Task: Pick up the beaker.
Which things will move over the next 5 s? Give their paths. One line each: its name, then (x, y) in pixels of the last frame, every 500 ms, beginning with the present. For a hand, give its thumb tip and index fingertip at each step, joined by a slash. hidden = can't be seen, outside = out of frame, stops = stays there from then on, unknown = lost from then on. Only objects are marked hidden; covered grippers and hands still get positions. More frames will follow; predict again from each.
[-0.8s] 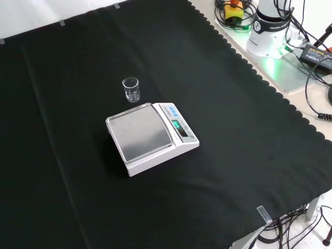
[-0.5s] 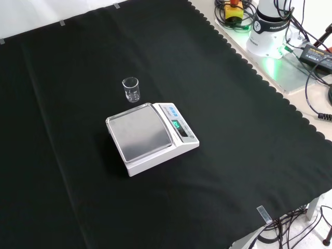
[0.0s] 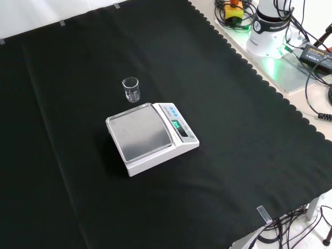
white and black robot hand: outside outside (157, 16)/(111, 8) (144, 34)/(99, 26) (135, 50)/(95, 45) (133, 67)/(95, 65) (139, 82)/(101, 82) (140, 87)/(104, 87) (140, 90)/(106, 88) (142, 91)/(108, 89) (143, 91)/(112, 89)

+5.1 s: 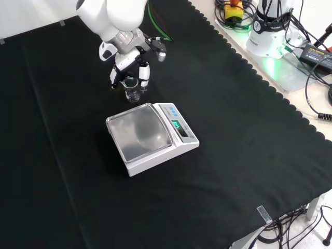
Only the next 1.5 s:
small clear glass beaker: (132, 90) (134, 88) (135, 84) (132, 69)
white and black robot hand: (143, 91)/(114, 89) (144, 89)/(121, 84) (146, 86)/(122, 81) (145, 72)/(118, 66)

